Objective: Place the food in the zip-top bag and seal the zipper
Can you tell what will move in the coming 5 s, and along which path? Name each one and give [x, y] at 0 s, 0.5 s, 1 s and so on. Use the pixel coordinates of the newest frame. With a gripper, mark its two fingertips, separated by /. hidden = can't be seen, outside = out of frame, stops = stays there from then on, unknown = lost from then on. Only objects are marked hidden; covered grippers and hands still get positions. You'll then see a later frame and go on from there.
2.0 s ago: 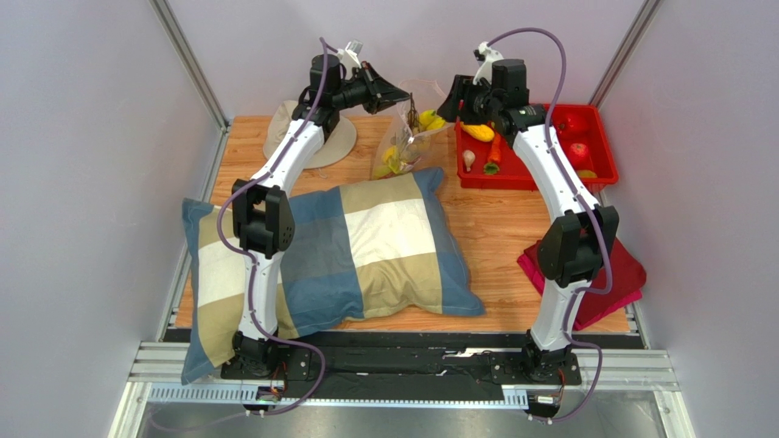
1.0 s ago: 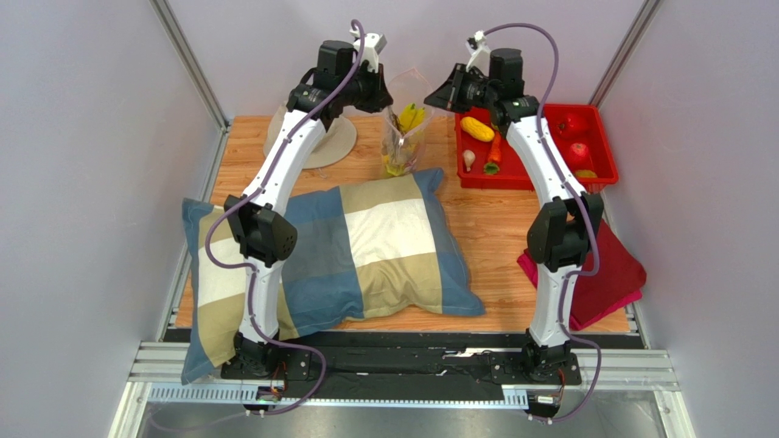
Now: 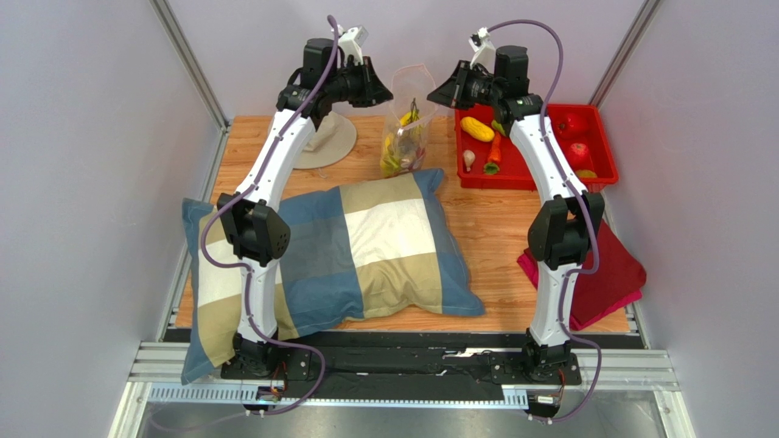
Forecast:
red apple: [578, 153] [578, 153] [578, 153] [578, 153] hidden hidden [536, 82] [440, 72] [413, 111] [413, 148] [413, 148]
robot's right gripper: [428, 97]/[428, 97] [432, 94]/[444, 96] [554, 95]/[577, 101] [560, 141]/[589, 142] [562, 162]/[589, 161] [568, 148]/[584, 148] [528, 75]/[544, 73] [424, 87]/[435, 78] [410, 103]/[433, 88] [543, 70]/[570, 75] [561, 118]/[589, 126]

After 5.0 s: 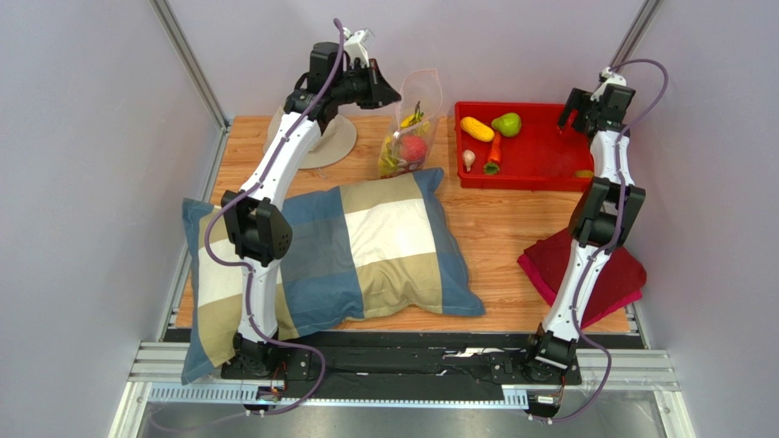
red bell pepper: [568, 124] [568, 127] [566, 123] [534, 123] [531, 125] [530, 125] [531, 129] [523, 112] [466, 59] [426, 72] [421, 115]
green pear: [506, 124] [506, 124] [506, 124] [502, 124] [502, 124] [500, 124] [494, 124] stops
robot's right gripper: [561, 117]/[588, 125] [561, 132]/[587, 141] [551, 116]/[575, 121] [528, 124]/[537, 126] [523, 107]/[544, 106] [516, 126]/[541, 111] [521, 137]/[536, 127] [523, 122]/[534, 116] [480, 58]/[492, 51] [416, 90]/[427, 85] [409, 100]/[432, 96]

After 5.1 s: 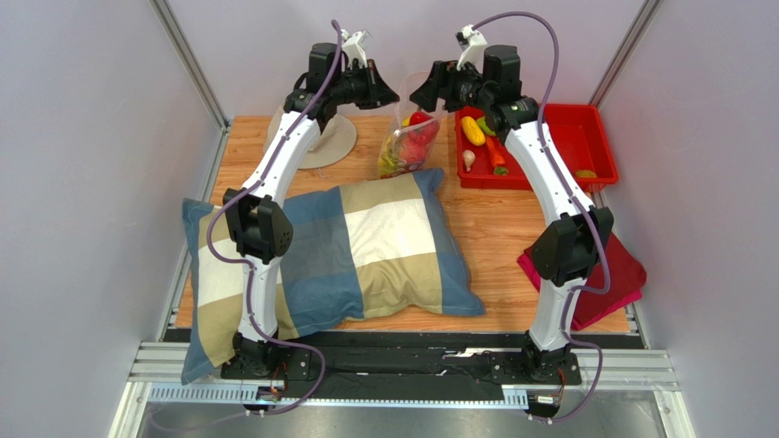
clear zip-top bag: [413, 127] [414, 127] [414, 131] [415, 135] [414, 133] [412, 131] [408, 134] [405, 142] [406, 139] [402, 141] [400, 142]
red apple: [413, 150] [413, 148] [413, 153] [413, 156] [410, 153] [409, 151] [400, 151] stops
red bell pepper: [422, 128] [425, 124] [427, 130] [430, 135] [427, 132] [425, 131] [421, 135] [423, 140] stops
yellow banana bunch: [397, 145] [397, 145] [396, 146] [396, 147] [393, 146] [392, 146] [388, 150] [386, 153] [385, 154] stops
robot's left gripper: [399, 98]/[399, 98] [399, 97]/[399, 97] [407, 100]/[407, 100] [353, 112]/[365, 117] [388, 145]/[396, 165] [395, 138]/[395, 138] [385, 138]/[385, 138] stops
robot's right gripper: [412, 97]/[435, 93] [432, 95]/[451, 94] [423, 111]/[423, 111] [423, 111]/[423, 111] [422, 109]/[422, 109] [424, 109]/[424, 109] [428, 116]/[440, 97] [390, 131]/[390, 107] [377, 143]/[375, 125] stops

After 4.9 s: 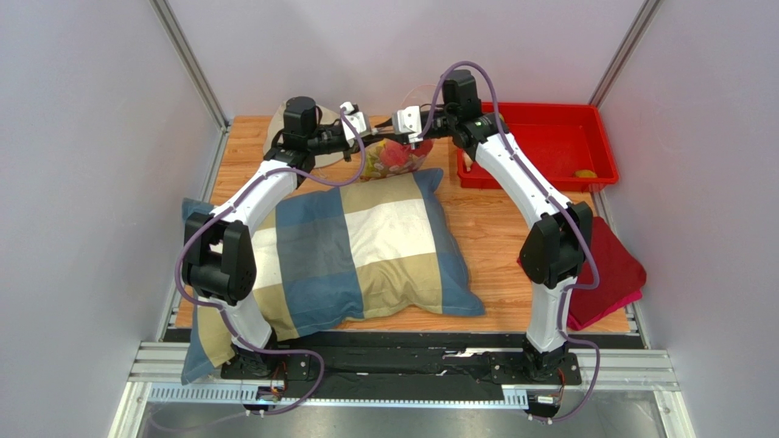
clear zip-top bag: [399, 142] [402, 141] [402, 143] [402, 143] [398, 141] [393, 142] [384, 142] [382, 138] [390, 123] [412, 109] [409, 104]
red apple: [394, 153] [396, 155] [396, 155] [396, 154] [393, 153] [386, 150] [374, 144] [372, 136] [378, 121] [397, 110] [394, 105]
red bell pepper: [419, 142] [420, 144] [420, 144] [420, 144] [415, 142] [410, 141] [401, 140] [400, 136] [408, 119] [431, 106] [424, 102]
yellow banana bunch: [379, 155] [380, 155] [380, 155] [381, 155] [377, 155] [372, 155] [365, 157] [364, 155] [370, 140] [392, 123] [389, 116]
brown grape bunch: [388, 167] [389, 167] [389, 167] [389, 167] [387, 167] [383, 166] [376, 163] [375, 159] [382, 144] [407, 135] [403, 126]
robot's left gripper: [384, 139]/[384, 139] [386, 141]/[386, 141] [387, 141]/[387, 141] [383, 140]/[383, 140] [382, 136]/[382, 136] [374, 132]/[374, 132] [358, 120]/[358, 120] [357, 111]/[357, 111] [359, 91]/[359, 91] [366, 81]/[366, 81] [369, 78]/[369, 78]
robot's right gripper: [375, 136]/[374, 130] [375, 138]/[374, 131] [375, 139]/[374, 133] [377, 136]/[377, 136] [389, 131]/[389, 130] [410, 117]/[410, 117] [440, 107]/[440, 106] [451, 102]/[451, 102] [455, 83]/[455, 83] [491, 59]/[491, 58] [473, 60]/[474, 60]

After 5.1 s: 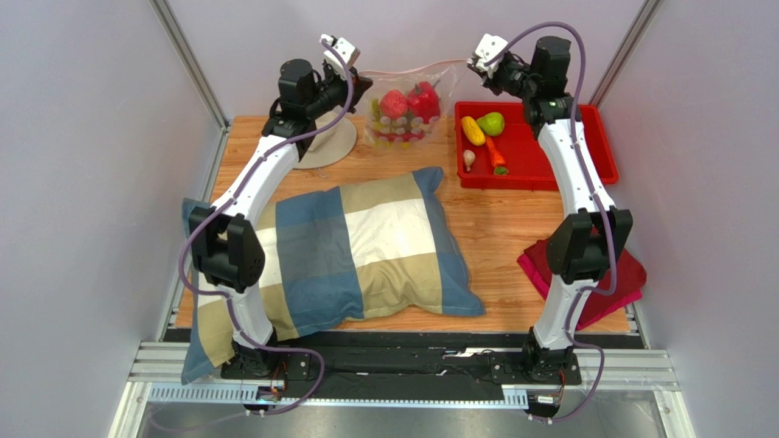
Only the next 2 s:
clear zip-top bag: [409, 103] [405, 123] [394, 123] [392, 133] [391, 159]
red apple: [393, 105] [390, 120] [381, 124] [378, 138] [376, 169]
red bell pepper: [424, 101] [420, 119] [407, 122] [403, 134] [400, 165]
yellow banana bunch: [388, 116] [396, 151] [382, 124] [381, 127] [379, 142]
brown grape bunch: [403, 125] [403, 146] [389, 141] [388, 145] [389, 152]
robot's left gripper: [369, 81]/[369, 81] [364, 88]/[364, 88] [361, 104]/[362, 104] [312, 101]/[338, 106] [274, 124]/[302, 125]
robot's right gripper: [472, 63]/[472, 63] [459, 74]/[460, 73] [453, 98]/[454, 96] [455, 105]/[474, 77] [497, 115]/[527, 95]

